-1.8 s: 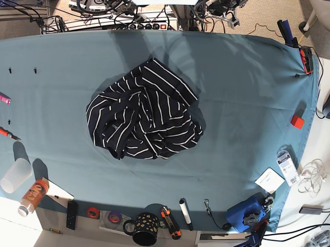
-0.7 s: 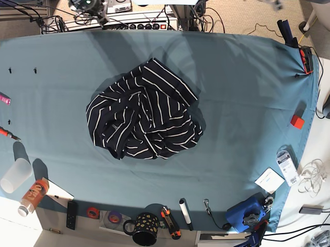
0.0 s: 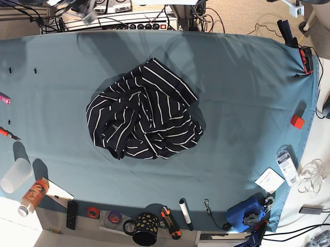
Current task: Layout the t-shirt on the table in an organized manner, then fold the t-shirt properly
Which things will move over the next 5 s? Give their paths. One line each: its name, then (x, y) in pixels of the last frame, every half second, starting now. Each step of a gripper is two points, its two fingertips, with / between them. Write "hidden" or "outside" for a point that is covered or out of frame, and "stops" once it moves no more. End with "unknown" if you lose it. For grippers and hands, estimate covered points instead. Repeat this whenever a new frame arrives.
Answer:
robot's left gripper: outside (271, 29)/(271, 29) (264, 60)/(263, 60) (271, 63)/(256, 58) (270, 63)/(256, 58) (272, 66)/(258, 61) (272, 66)/(258, 62) (272, 66)/(258, 62) (273, 70)/(258, 66) stops
robot's right gripper: outside (79, 47)/(79, 47) (71, 79)/(69, 80) (115, 95)/(104, 105) (125, 104)/(115, 112) (127, 103)/(124, 106) (109, 126)/(108, 127) (96, 121)/(85, 125) (137, 99)/(127, 107) (138, 100)/(126, 109) (133, 97)/(126, 102)

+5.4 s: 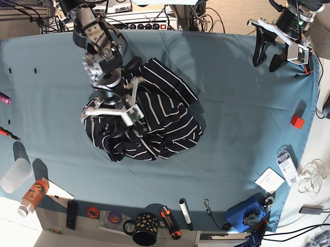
navy white-striped t-shirt: (142, 116) (139, 118) (134, 121) (117, 120) (108, 121) (103, 118) (99, 115) stops
robot's left gripper: (273, 71)/(258, 67) (269, 70)/(254, 65) (255, 68)/(241, 60) (212, 85)/(198, 76) stops
robot's right gripper: (118, 115)/(116, 115) (70, 140)/(69, 140) (51, 124)/(50, 124) (25, 132)/(24, 131) (22, 117)/(21, 117) (5, 121)/outside (29, 147)/(20, 148) (79, 141)/(70, 145) (76, 132)/(75, 132) (76, 141)/(76, 141) (69, 121)/(68, 121)

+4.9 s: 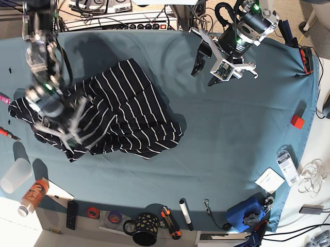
navy white-striped t-shirt: (99, 115) (96, 114) (93, 113) (92, 111) (92, 111) (92, 111) (100, 120) (107, 130) (130, 142) (125, 138) (119, 138)
robot's left gripper: (210, 85)/(195, 76) (210, 86)/(195, 77) (189, 73)/(177, 63) (177, 103)/(164, 92) (174, 123)/(162, 117) (176, 125)/(165, 124) (164, 129)/(163, 129) (182, 173)/(181, 173) (208, 203)/(207, 202) (201, 202)/(189, 199) (188, 157)/(181, 153)
robot's right gripper: (74, 125)/(73, 126) (38, 92)/(37, 93) (14, 75)/(13, 75) (7, 76)/(6, 76) (6, 76)/(6, 76) (6, 76)/(6, 76) (6, 76)/(6, 76) (21, 80)/(20, 80) (42, 89)/(42, 89) (67, 87)/(67, 87) (23, 83)/(22, 83)

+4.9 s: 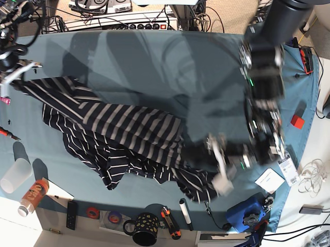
navy white-striped t-shirt: (119, 138) (121, 137) (121, 136) (123, 137) (125, 138) (129, 138) (136, 135) (147, 131) (149, 131) (151, 131) (153, 131)
robot's left gripper: (194, 171)/(186, 167) (182, 160)/(175, 152) (156, 164)/(154, 149) (163, 161)/(162, 146) (171, 161)/(170, 157) (182, 154)/(182, 153) (203, 138)/(202, 137) (220, 129)/(220, 128) (242, 152)/(241, 151) (253, 178)/(244, 171) (253, 157)/(244, 149)
robot's right gripper: (29, 85)/(28, 85) (31, 84)/(31, 84) (32, 82)/(32, 82) (32, 82)/(32, 82) (32, 82)/(32, 82) (32, 86)/(31, 86) (33, 87)/(33, 87) (35, 89)/(34, 89) (41, 113)/(41, 113) (39, 158)/(39, 158) (50, 152)/(50, 152)

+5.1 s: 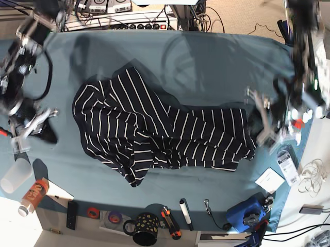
navy white-striped t-shirt: (154, 131) (154, 131) (154, 131) (154, 131) (154, 131) (156, 134) (147, 135) (147, 134) (147, 134) (147, 134) (150, 131)
robot's left gripper: (254, 143)/(244, 135) (299, 117)/(288, 112) outside outside outside outside outside (255, 101)/(245, 95) (214, 101)/(202, 88) (207, 112)/(195, 103) (203, 106)/(201, 105)
robot's right gripper: (56, 140)/(56, 140) (64, 97)/(64, 98) (79, 69)/(69, 71) (100, 78)/(93, 78) (104, 91)/(96, 91) (85, 111)/(85, 111) (38, 127)/(38, 126) outside (10, 122)/(9, 121) (22, 119)/(16, 118) (29, 121)/(23, 120)

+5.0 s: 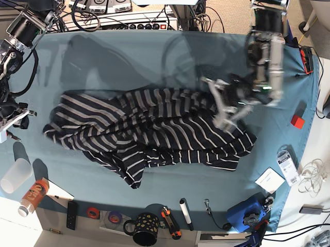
navy white-striped t-shirt: (150, 131) (158, 123) (166, 115) (170, 112) (170, 110) (170, 110) (169, 111) (173, 125) (174, 138) (173, 141) (172, 142)
robot's left gripper: (203, 106)/(201, 105) (230, 98)/(228, 97) (237, 82)/(228, 74) (254, 73)/(240, 65) (273, 123)/(260, 116) (260, 130)/(250, 121) (252, 128)/(249, 126) (247, 197)/(247, 196) (231, 234)/(230, 234) (228, 235)/(219, 231) (291, 244)/(287, 242)
robot's right gripper: (29, 121)/(23, 120) (42, 129)/(36, 129) (44, 128)/(38, 128) (43, 128)/(38, 128) (43, 129)/(37, 129) (43, 129)/(37, 129) (43, 129)/(37, 129) (43, 129)/(38, 129) (61, 124)/(55, 124) (62, 124)/(56, 123) (64, 123)/(59, 123)

